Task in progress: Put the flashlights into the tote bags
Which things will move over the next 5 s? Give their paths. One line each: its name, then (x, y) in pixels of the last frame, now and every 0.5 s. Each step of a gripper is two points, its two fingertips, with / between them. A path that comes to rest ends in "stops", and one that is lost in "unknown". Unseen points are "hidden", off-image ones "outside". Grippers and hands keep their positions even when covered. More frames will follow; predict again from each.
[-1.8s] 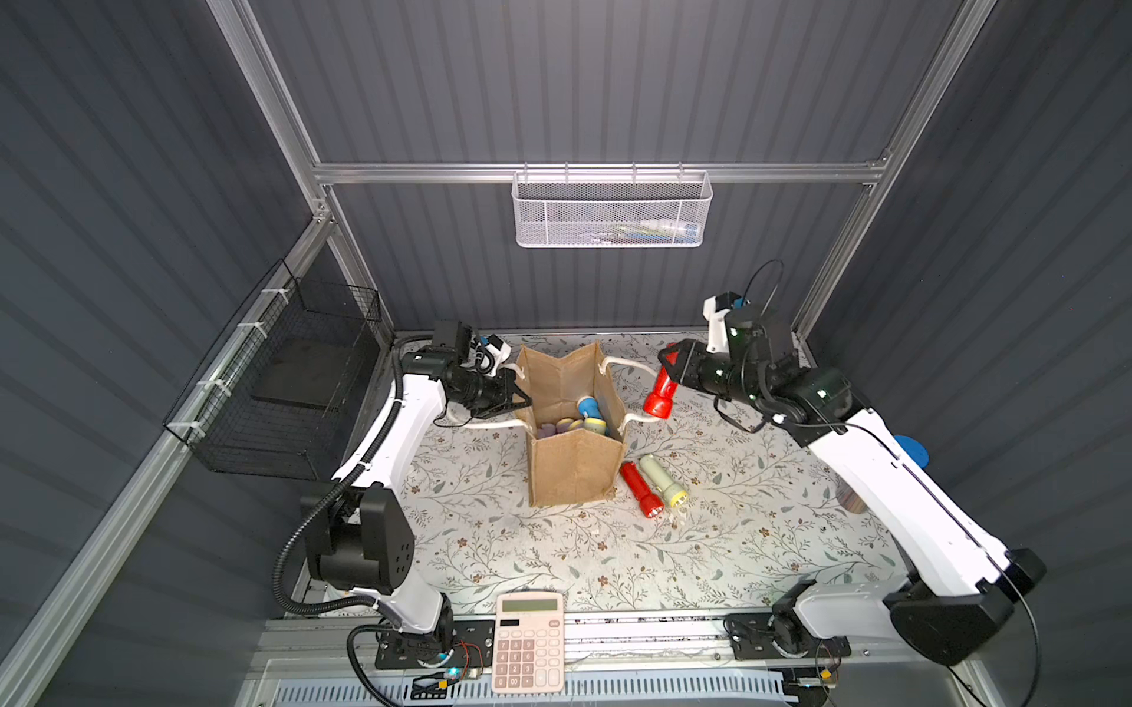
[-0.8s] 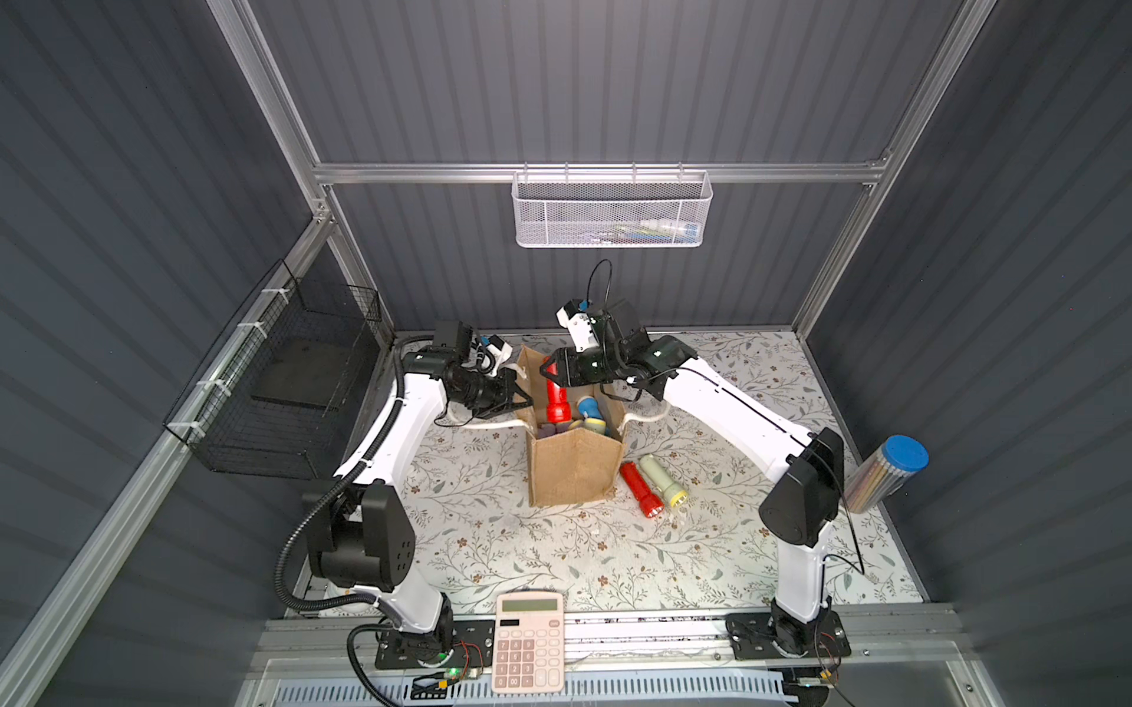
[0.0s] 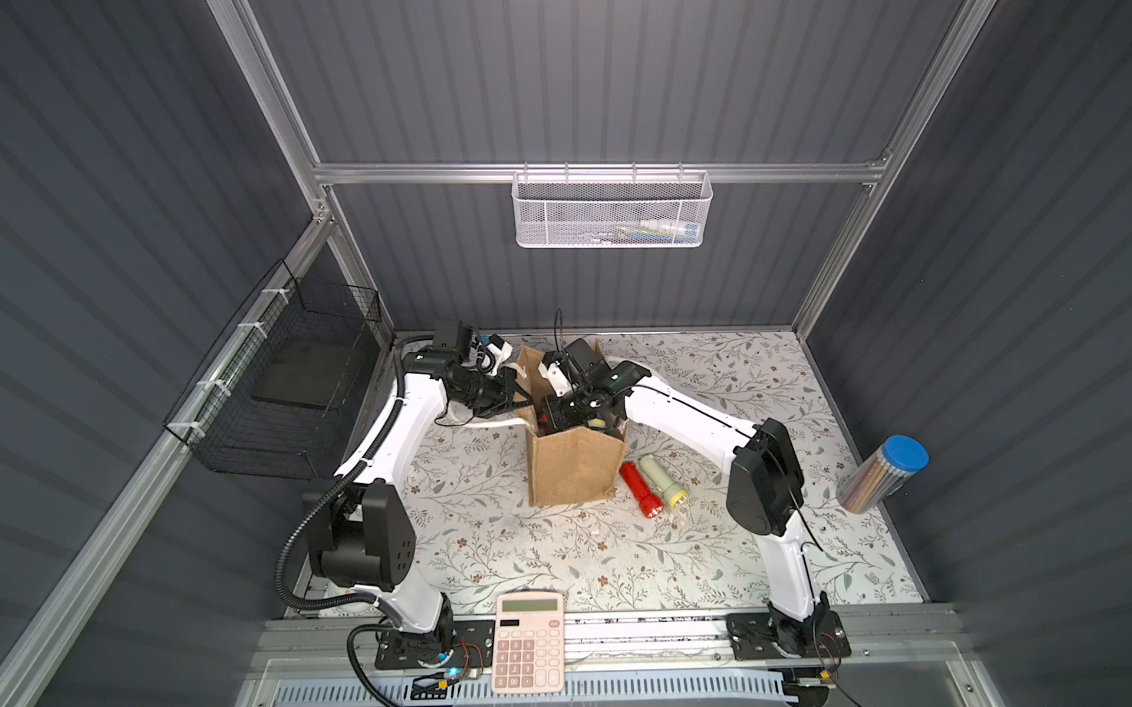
right gripper: (540, 412)/(554, 421) (543, 420)/(558, 428) (550, 421)/(565, 429) (571, 400)/(583, 415) (605, 392)/(617, 413) (677, 440)/(684, 463) (669, 457)/(671, 480) (649, 443)/(652, 465) (652, 458)/(665, 467) (654, 473)/(677, 470) (658, 472)/(678, 469)

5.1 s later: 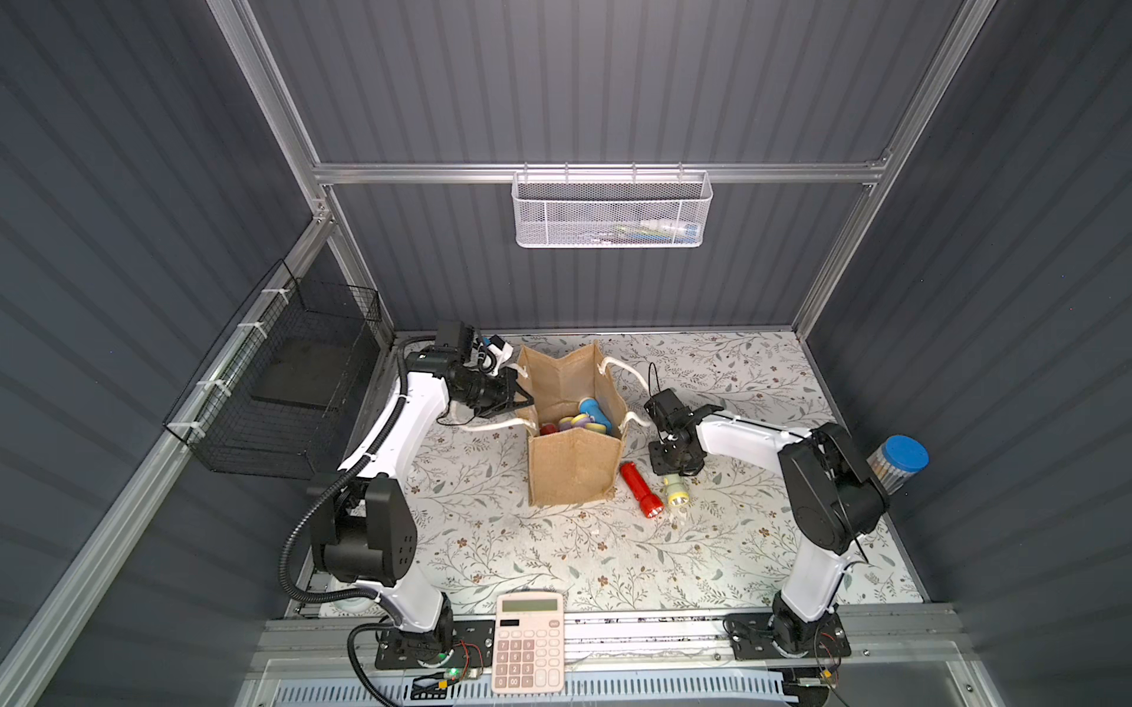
pale green flashlight: (670, 481) (697, 469) (726, 409) (652, 363) (584, 364) (578, 405) (582, 421) hidden hidden (587, 417) (587, 417)
right gripper: (658, 472)/(677, 468) (685, 462)/(705, 460) (714, 387)/(731, 398) (639, 340)/(655, 352) (568, 343)/(584, 355) (561, 391)/(580, 396) (571, 415)/(591, 417) (573, 419)/(594, 422) (587, 396)/(601, 411) (647, 374)/(655, 399) (686, 402)/(693, 424)

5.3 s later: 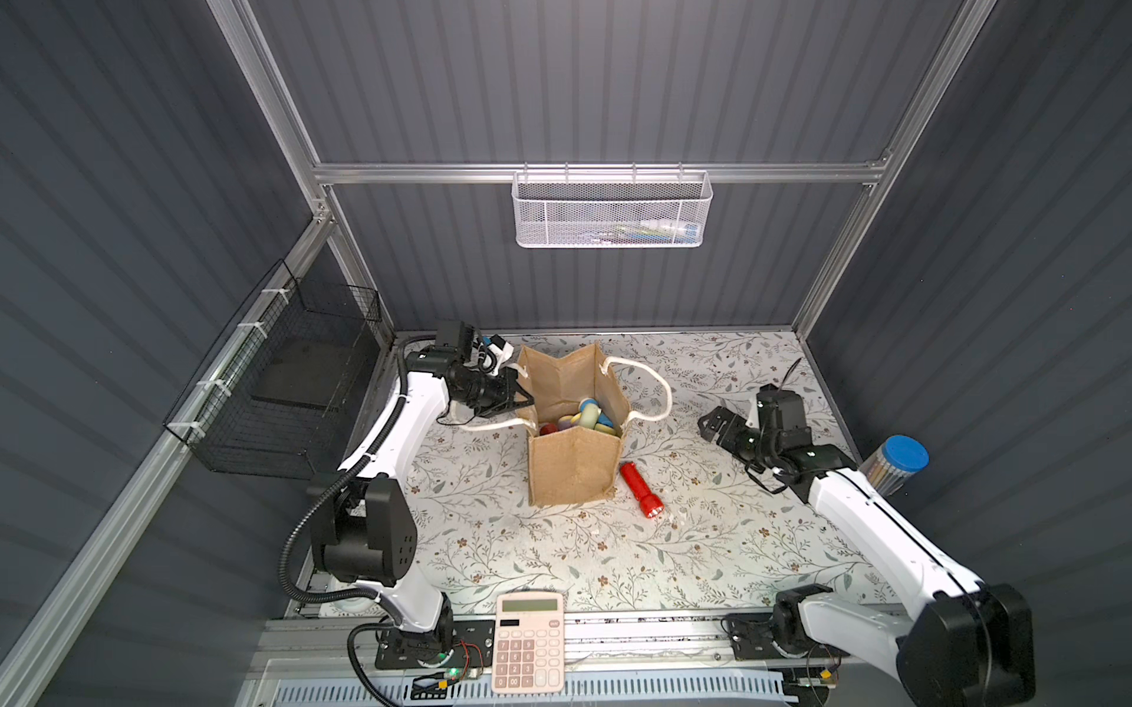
red flashlight: (640, 490) (640, 490) (640, 490) (640, 490) (640, 490) (645, 490) (654, 491) (676, 491) (697, 471) (669, 438) (599, 396)
right gripper: (700, 421)/(707, 440) (665, 437)/(665, 458) (640, 452)/(648, 465) (624, 471)/(644, 471) (623, 482)/(647, 475) (629, 484)/(648, 477) (639, 485)/(659, 479) (663, 482)/(684, 480) (685, 461)/(706, 460) (656, 426)/(676, 429) (585, 379)/(602, 388)

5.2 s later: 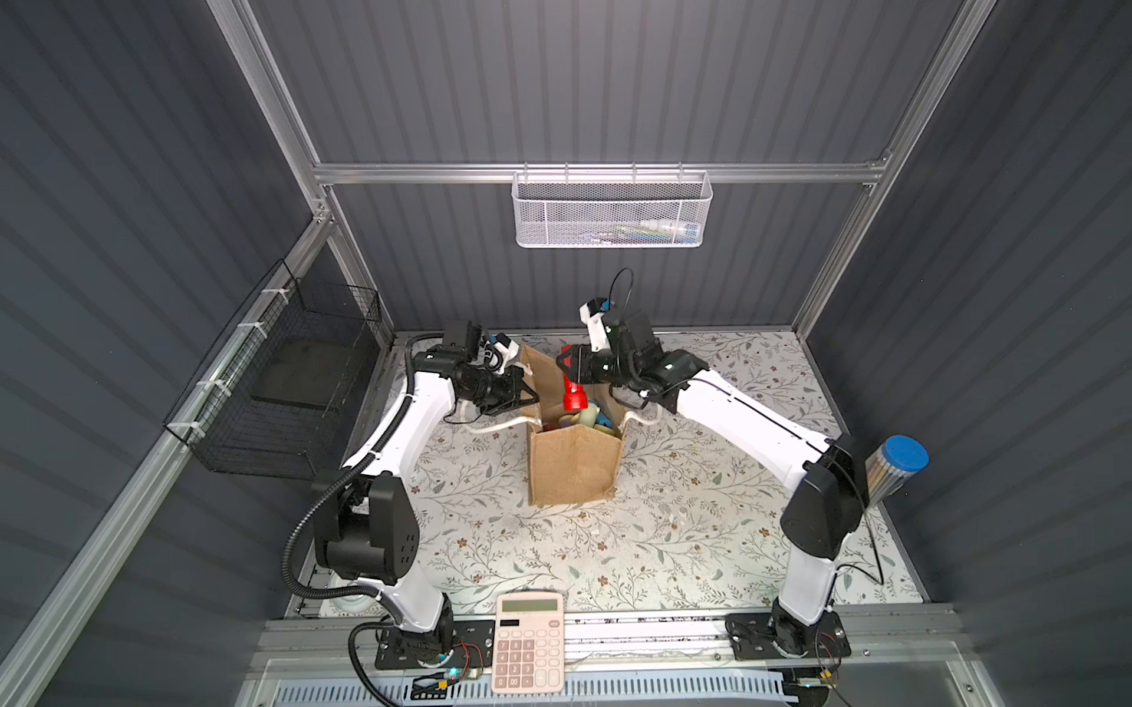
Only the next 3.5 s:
red flashlight: (571, 380) hidden (568, 421) stops
left gripper: (538, 396)/(538, 403) (540, 393)/(540, 400) (539, 369)/(539, 377) (511, 381)/(512, 393) (473, 410)/(476, 425) (462, 433)/(464, 452) (472, 434)/(476, 458) (478, 433)/(482, 459)
right gripper: (557, 361)/(573, 371) (564, 408)/(581, 414) (558, 382)/(572, 401) (621, 386)/(629, 408) (712, 408)/(713, 428) (737, 417)/(737, 440) stops

